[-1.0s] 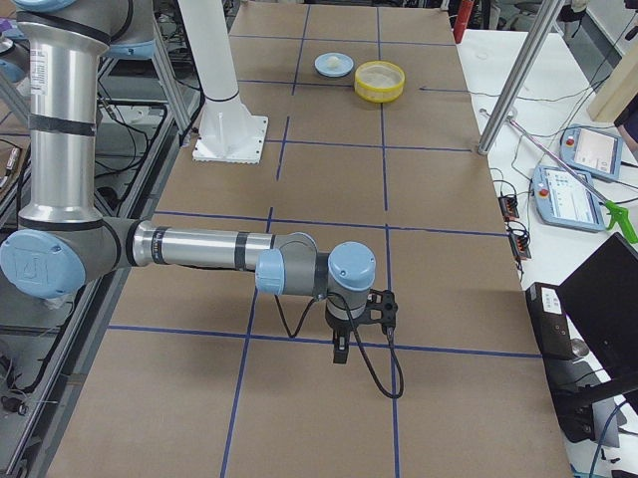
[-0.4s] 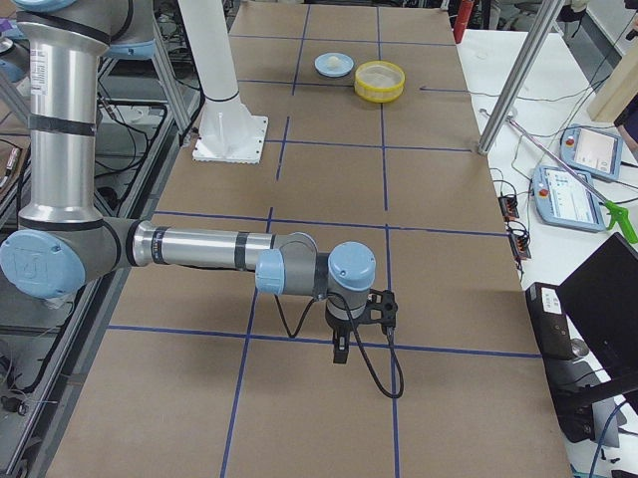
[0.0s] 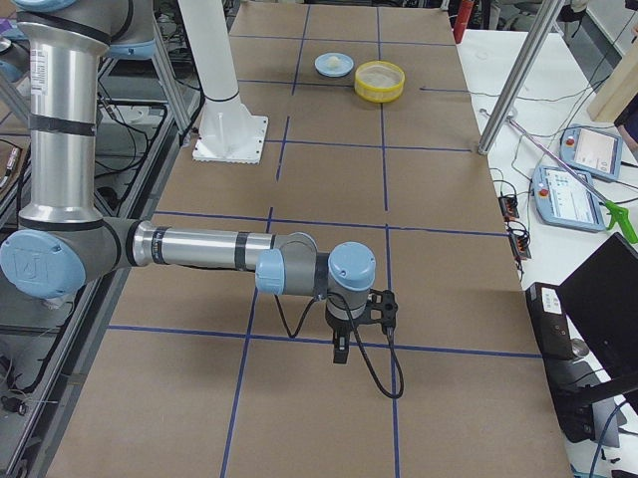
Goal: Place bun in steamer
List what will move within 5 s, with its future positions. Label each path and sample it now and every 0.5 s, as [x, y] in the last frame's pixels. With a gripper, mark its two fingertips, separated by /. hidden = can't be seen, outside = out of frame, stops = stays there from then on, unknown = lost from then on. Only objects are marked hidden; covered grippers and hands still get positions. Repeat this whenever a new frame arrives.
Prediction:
white bun: [333, 62] [333, 62] [333, 62] [333, 62] [333, 62] [341, 61] [356, 59] [372, 57] [380, 60] [377, 69] [375, 76]
right gripper: outside outside [348, 36]/[345, 31] [343, 49]/[339, 43] [338, 61]/[334, 54] [342, 66]/[339, 59] [356, 64]/[355, 57] [370, 61]/[370, 55] [378, 64]/[379, 58] [375, 75]/[376, 68] [373, 82]/[374, 75]

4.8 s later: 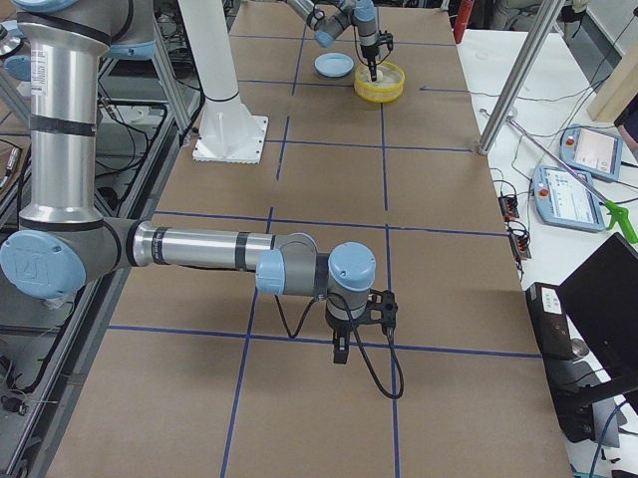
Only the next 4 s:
right gripper: [374, 81]/[375, 74] [372, 84]/[373, 76] [374, 79]/[374, 72] [376, 73]/[375, 66] [378, 67]/[377, 60] outside outside outside outside

